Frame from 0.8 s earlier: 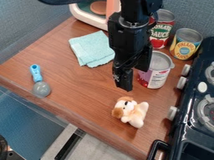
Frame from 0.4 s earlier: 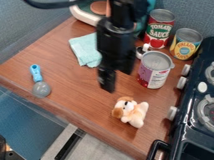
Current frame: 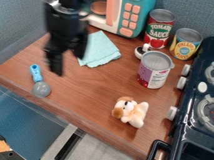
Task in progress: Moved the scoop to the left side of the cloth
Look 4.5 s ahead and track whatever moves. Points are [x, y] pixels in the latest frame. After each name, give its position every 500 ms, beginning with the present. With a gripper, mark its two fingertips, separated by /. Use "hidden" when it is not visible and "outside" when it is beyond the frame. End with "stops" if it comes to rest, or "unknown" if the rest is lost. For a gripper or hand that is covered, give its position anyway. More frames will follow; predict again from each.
gray scoop with blue handle: [39, 83] [39, 83] [40, 83] [41, 82] [47, 77] [52, 74] [54, 41] [52, 20] [53, 26] [54, 33]
black robot gripper: [59, 75]/[80, 58] [28, 71]/[51, 59] [31, 77]/[53, 66] [35, 82]/[53, 73] [43, 82]/[50, 77] [48, 78]/[55, 74] [51, 46]/[54, 42] [52, 26]/[48, 22] [54, 30]/[47, 27] [56, 36]/[49, 33]

